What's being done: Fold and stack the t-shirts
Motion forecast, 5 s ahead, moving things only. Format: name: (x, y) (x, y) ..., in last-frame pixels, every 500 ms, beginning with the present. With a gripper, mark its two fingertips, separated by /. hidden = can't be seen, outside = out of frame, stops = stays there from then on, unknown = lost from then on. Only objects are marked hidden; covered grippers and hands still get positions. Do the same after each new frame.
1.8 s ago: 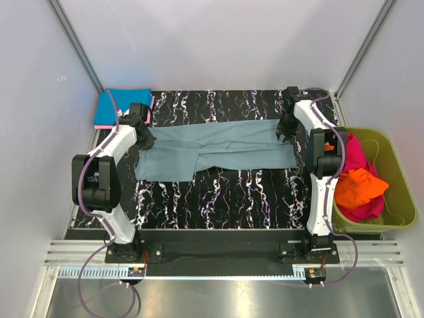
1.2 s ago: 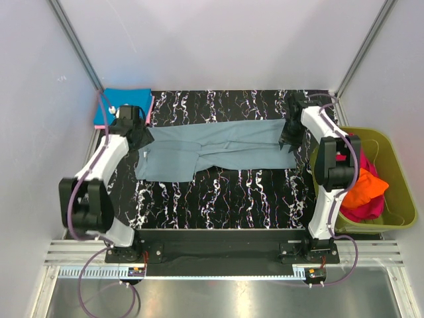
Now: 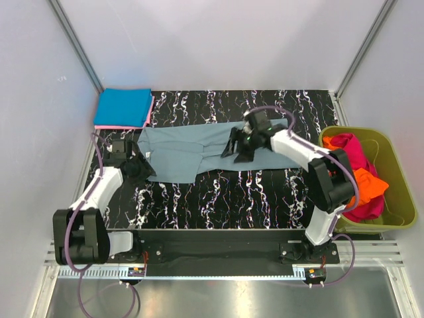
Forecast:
robot's left gripper: (146, 182)/(155, 175) (147, 184)/(156, 178) (150, 182)/(156, 177) (152, 180)/(154, 178) (153, 173)/(153, 173) (150, 146)/(150, 146) (156, 137)/(156, 137) (160, 130)/(160, 130) (159, 146)/(159, 146) (157, 154)/(157, 154) (144, 155)/(153, 150)
robot's right gripper: (222, 157)/(234, 161) (200, 176)/(207, 180) (193, 180)/(198, 183) (190, 179)/(193, 181) (192, 179)/(192, 179) (189, 147)/(189, 147) (197, 143)/(197, 143) (199, 137)/(199, 137) (203, 151)/(203, 151) (201, 160)/(201, 160) (208, 145)/(215, 149)

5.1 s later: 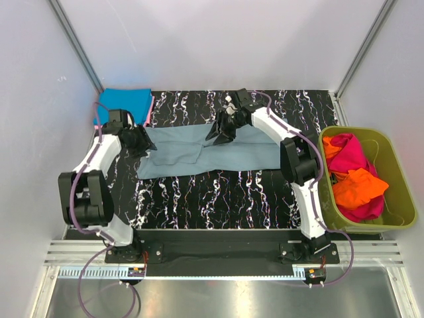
robot's left gripper: (147, 154)/(155, 149) (152, 154)/(159, 149) (159, 149)/(165, 143) (160, 148)/(165, 143) (157, 148)/(163, 142) (152, 157)/(161, 149) (154, 160)/(163, 152) (160, 157)/(161, 157) (158, 159)/(158, 159) (153, 162)/(156, 159) (156, 143)/(159, 139)
robot's right gripper: (207, 141)/(213, 144) (198, 158)/(201, 160) (195, 160)/(198, 162) (196, 163)/(196, 163) (200, 158)/(200, 158) (199, 158)/(199, 158) (199, 157)/(199, 157) (199, 157)/(199, 157) (201, 161)/(201, 161) (202, 160)/(204, 162) (202, 139)/(203, 140)

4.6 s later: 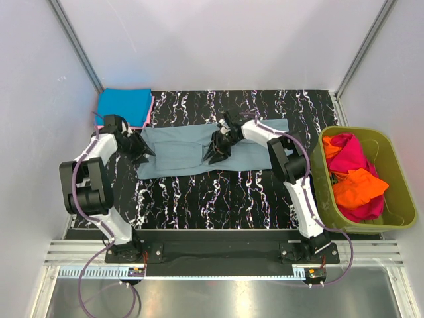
grey-blue t-shirt: (216, 148) (216, 148) (218, 147) (225, 145) (225, 145) (225, 146) (222, 147) (221, 147) (222, 147) (225, 151) (230, 158)
robot's left gripper: (149, 160)/(155, 155) (160, 145)/(163, 141) (162, 148)/(165, 144) (160, 135)/(166, 131) (172, 160)/(176, 157) (165, 150)/(171, 146) (160, 170)/(166, 165) (153, 161)/(160, 157) (168, 156)/(176, 149) (172, 151)/(181, 146) (183, 135)/(192, 131)
robot's right gripper: (204, 160)/(209, 163) (198, 138)/(198, 138) (200, 149)/(200, 149) (209, 141)/(210, 143) (201, 152)/(203, 153) (212, 155)/(215, 157) (220, 164)/(223, 166) (228, 162)/(236, 166) (244, 149)/(263, 149) (248, 167)/(267, 166) (230, 190)/(251, 191)

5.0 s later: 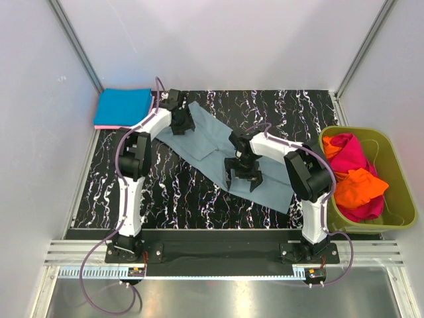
grey-blue t-shirt: (230, 159) (226, 160) (223, 160) (220, 161) (220, 160) (217, 158) (217, 158) (217, 158) (217, 158) (216, 159) (216, 162)
robot's left gripper: (184, 134)/(193, 130) (200, 116)/(208, 112) (199, 112)/(207, 107) (197, 117)/(207, 112) (214, 130)/(223, 126) (215, 122)/(223, 118) (203, 123)/(213, 119) (178, 201)/(189, 198) (180, 210)/(190, 205) (186, 211)/(193, 207) (187, 217)/(187, 217)
robot's right gripper: (229, 190)/(249, 191) (192, 175)/(209, 187) (178, 164)/(192, 177) (215, 178)/(235, 180) (224, 188)/(244, 189) (214, 201)/(234, 206) (231, 177)/(249, 184) (252, 199)/(266, 206) (250, 205)/(260, 211) (248, 205)/(255, 210) (252, 218)/(252, 218)

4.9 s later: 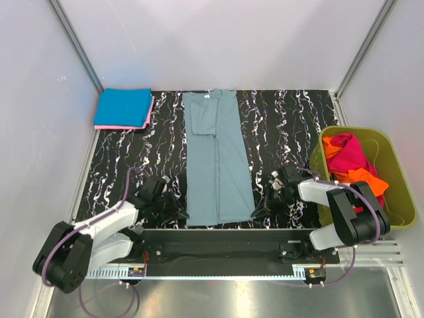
grey-blue t-shirt: (216, 161) (217, 166) (217, 145) (216, 141) stops
robot's left gripper: (188, 216)/(188, 216) (184, 223)/(184, 223) (187, 166)/(187, 166) (187, 150)/(187, 150) (186, 148)/(188, 146) (180, 138)/(186, 135) (196, 174)/(199, 172) (196, 170)/(201, 168) (196, 180)/(200, 178) (185, 177)/(193, 172) (179, 193)/(182, 183)
robot's right gripper: (252, 216)/(252, 216) (250, 223)/(250, 223) (244, 168)/(244, 168) (244, 151)/(244, 151) (242, 146)/(245, 149) (251, 136)/(258, 143) (236, 163)/(240, 167) (242, 162)/(246, 166) (225, 176)/(229, 178) (248, 178)/(256, 185) (248, 179)/(252, 188)

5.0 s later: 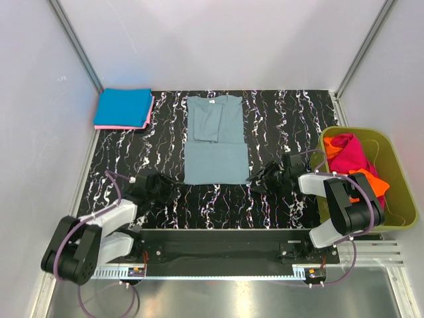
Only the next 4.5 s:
grey-blue t-shirt: (216, 141) (216, 141) (216, 141) (215, 144) (213, 153) (219, 172) (219, 180) (218, 166) (217, 154) (219, 149)
robot's left gripper: (179, 192)/(183, 183) (183, 188)/(186, 179) (185, 184)/(186, 178) (186, 181)/(186, 181) (180, 192)/(180, 192) (176, 207)/(176, 207) (173, 214)/(173, 214) (180, 159)/(180, 159) (185, 130)/(185, 130) (190, 120)/(190, 120)
robot's right gripper: (248, 179)/(252, 188) (247, 178)/(250, 185) (247, 176)/(249, 181) (248, 179)/(248, 179) (247, 192)/(247, 192) (254, 213)/(254, 213) (256, 220)/(256, 220) (253, 170)/(253, 170) (252, 148)/(252, 148) (255, 139)/(255, 139)

